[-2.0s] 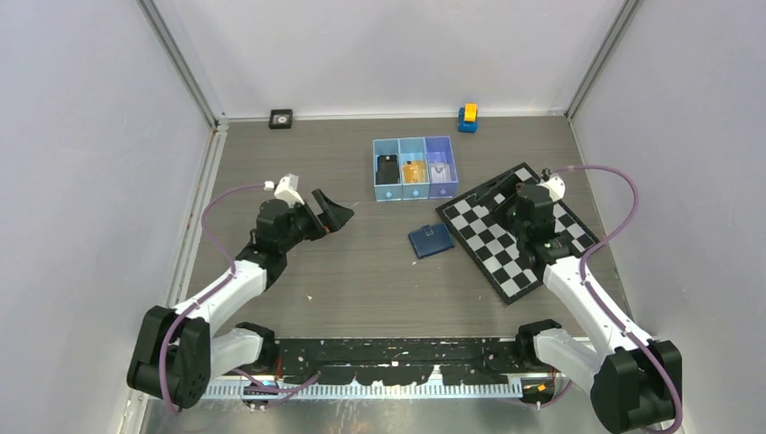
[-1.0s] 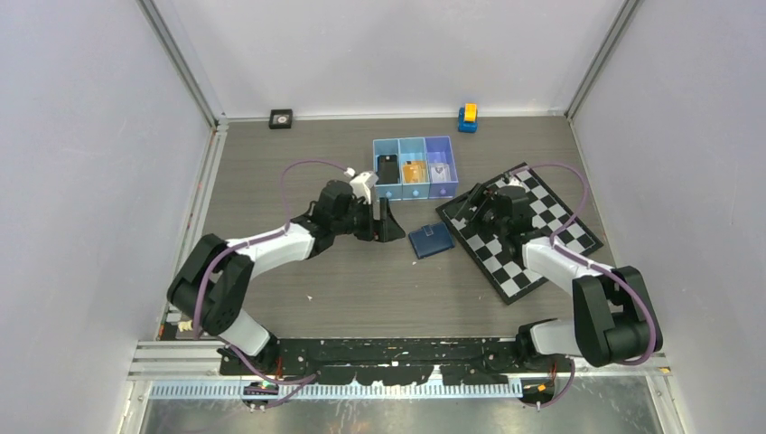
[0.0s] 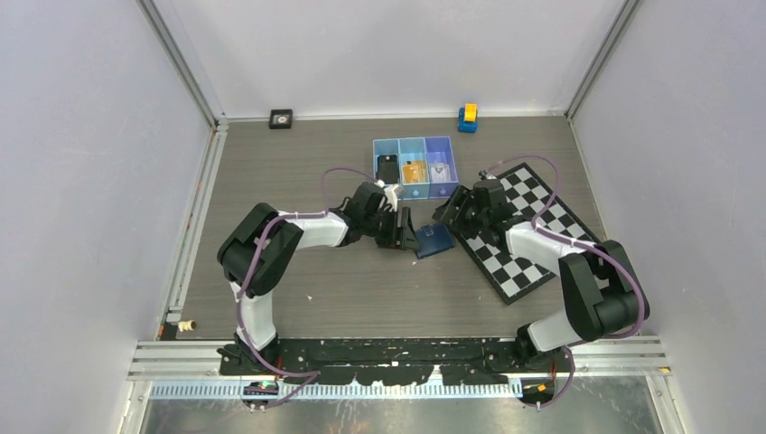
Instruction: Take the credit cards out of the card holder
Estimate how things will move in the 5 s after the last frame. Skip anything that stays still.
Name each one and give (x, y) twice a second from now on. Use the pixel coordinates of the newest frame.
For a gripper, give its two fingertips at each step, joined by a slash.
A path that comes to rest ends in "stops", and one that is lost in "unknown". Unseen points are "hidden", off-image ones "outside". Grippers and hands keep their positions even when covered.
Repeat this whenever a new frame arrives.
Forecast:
dark blue card holder: (432, 241) (411, 230) (394, 221) (398, 222) (406, 228) (407, 225) (407, 226) (408, 224) (404, 222) (398, 221) (396, 219)
robot's left gripper: (407, 248)/(421, 247) (416, 241)/(417, 241) (382, 227)/(382, 227) (390, 233)/(391, 233) (397, 239)/(398, 240) (405, 242)/(405, 243) (388, 231)/(411, 248) (386, 226)/(403, 229) (400, 225)/(401, 225) (388, 225)/(389, 225) (385, 222)/(386, 222)
robot's right gripper: (434, 216)/(451, 225) (429, 218)/(446, 226) (429, 214)/(446, 222) (421, 204)/(442, 217) (406, 205)/(418, 226) (400, 216)/(407, 226) (406, 214)/(409, 217) (407, 208)/(410, 210) (406, 204)/(417, 211) (415, 209)/(441, 212) (411, 219)/(438, 221)

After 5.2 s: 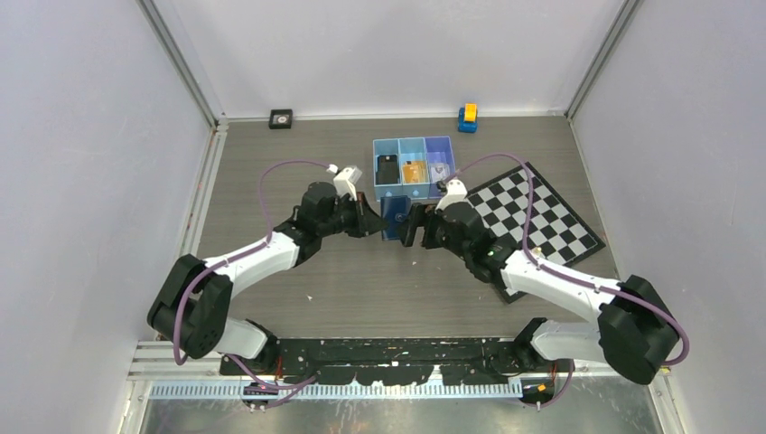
robot's left gripper: (386, 223)/(387, 223) (389, 227)/(390, 227) (387, 225)/(388, 225) (385, 226)/(386, 226) (387, 225)/(388, 225) (387, 224)/(388, 224) (386, 222)/(387, 222) (388, 221)/(389, 221) (389, 221)/(389, 221) (388, 224)/(389, 224) (374, 239)/(393, 236)
robot's right gripper: (398, 227)/(426, 225) (401, 222)/(422, 221) (428, 213)/(445, 215) (414, 215)/(442, 215) (417, 216)/(437, 218) (413, 215)/(435, 218) (407, 215)/(431, 216) (414, 217)/(429, 219) (419, 218)/(431, 220) (421, 222)/(422, 222) (411, 230)/(411, 230)

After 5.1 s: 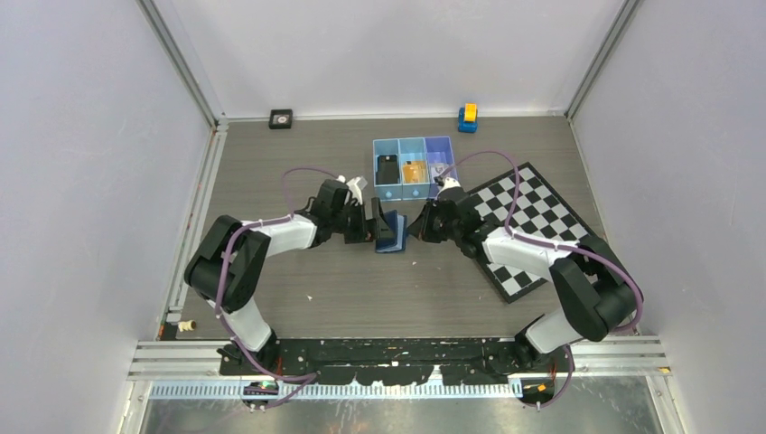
robot's left gripper: (373, 239)/(395, 235) (373, 238)/(399, 238) (372, 237)/(397, 235) (374, 239)/(397, 235) (375, 235)/(391, 231) (381, 232)/(383, 231) (380, 233)/(381, 233) (383, 235)/(384, 234) (370, 229)/(378, 226) (357, 218)/(369, 218) (395, 227)/(397, 227)
robot's right gripper: (410, 231)/(410, 231) (404, 229)/(404, 229) (406, 226)/(406, 226) (407, 227)/(407, 227) (406, 228)/(406, 228) (408, 226)/(418, 228) (413, 225)/(438, 233) (401, 232)/(413, 237) (406, 229)/(409, 231) (410, 227)/(413, 228) (400, 230)/(403, 230)

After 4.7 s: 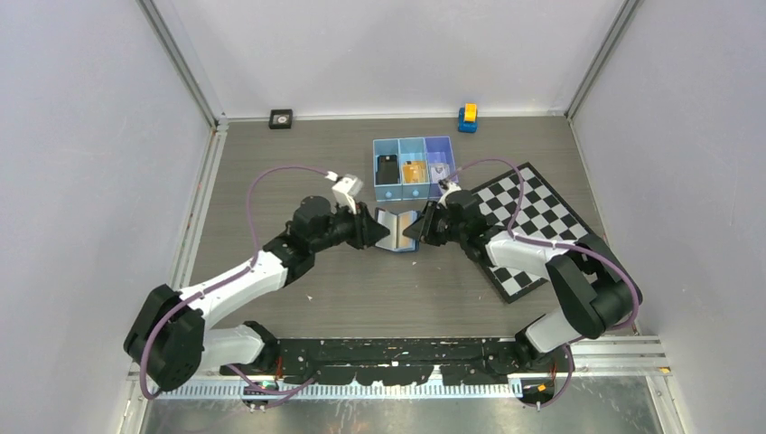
dark blue card holder: (396, 230) (390, 224) (389, 223) (390, 220) (390, 216) (391, 215) (398, 213) (397, 216) (393, 232) stops
orange credit card: (405, 230) (400, 224) (400, 222) (401, 219) (402, 215) (398, 214) (381, 211) (370, 209) (375, 214) (384, 220) (390, 220)
robot's left gripper: (384, 227)/(388, 229) (383, 223)/(385, 223) (387, 216)/(392, 216) (392, 212)/(393, 212) (393, 208)/(393, 207) (394, 210)/(394, 210) (375, 207)/(375, 207) (361, 202)/(361, 202) (365, 210)/(366, 210) (379, 216)/(380, 216) (385, 213)/(385, 213)
robot's right gripper: (405, 233)/(408, 234) (400, 227)/(403, 227) (400, 226)/(402, 226) (403, 222)/(405, 222) (403, 218)/(405, 219) (402, 218)/(403, 219) (410, 215)/(411, 216) (407, 220)/(409, 221) (399, 227)/(414, 234) (400, 219)/(413, 222) (394, 222)/(399, 222)

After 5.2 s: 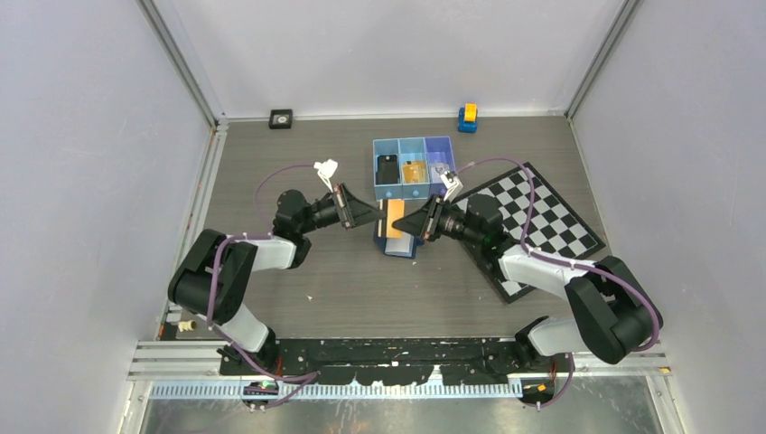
orange credit card: (391, 218) (411, 192) (414, 180) (414, 175) (416, 174) hidden hidden hidden (385, 190) (363, 202) (347, 210)
blue three-compartment tray: (415, 168) (415, 168) (415, 168) (415, 168) (415, 168) (414, 169) (406, 173) (396, 178) (382, 184) (359, 196) (345, 205)
robot's left gripper: (385, 213)/(386, 212) (370, 215)/(381, 213) (370, 232)/(385, 229) (372, 235)/(384, 232) (371, 234)/(383, 232) (358, 223)/(372, 221) (345, 217)/(361, 215) (343, 218)/(358, 216) (332, 212)/(348, 210) (317, 215)/(333, 211) (310, 207)/(324, 201)
robot's right gripper: (394, 224)/(395, 224) (413, 199)/(413, 199) (417, 165)/(417, 165) (409, 175)/(411, 176) (401, 170)/(420, 174) (381, 180)/(393, 180) (381, 176)/(401, 174) (399, 173)/(409, 173) (365, 201)/(367, 200) (328, 216)/(337, 211) (336, 197)/(359, 189)

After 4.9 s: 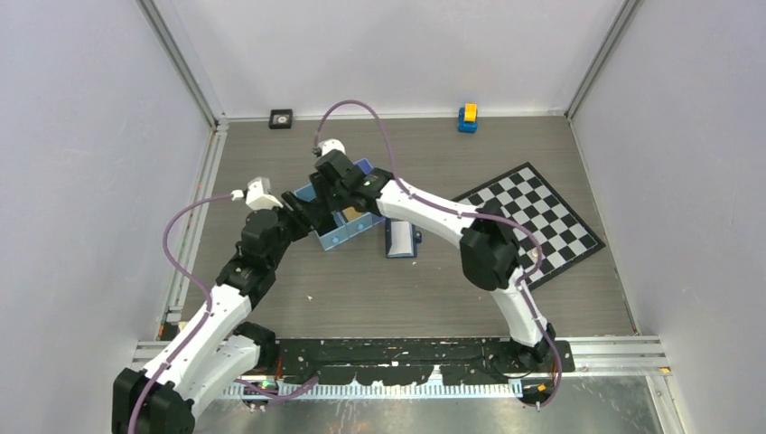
dark blue card holder: (401, 236) (401, 236) (401, 236) (401, 236) (401, 236) (401, 236) (401, 236) (400, 236) (398, 237) (388, 232) (367, 213)
orange credit card: (347, 211) (348, 208) (350, 210) (340, 208) (309, 218) (326, 213) hidden hidden hidden hidden hidden
blue three-compartment tray: (342, 205) (352, 204) (352, 204) (342, 205) (309, 216) (326, 211) stops
robot's left gripper: (305, 211)/(319, 205) (322, 219)/(343, 214) (332, 207)/(354, 203) (327, 215)/(331, 213) (299, 228)/(302, 225) (316, 223)/(330, 214) (338, 212)/(363, 211) (375, 231)/(388, 232) (376, 237)/(384, 238) (376, 238)/(377, 238) (364, 214)/(365, 214)
robot's right gripper: (324, 204)/(342, 196) (387, 188)/(417, 185) (411, 212)/(440, 210) (408, 210)/(436, 209) (400, 224)/(425, 225) (390, 234)/(403, 234) (389, 231)/(398, 230) (387, 236)/(392, 236) (401, 222)/(418, 224) (403, 220)/(429, 226) (399, 218)/(424, 222)

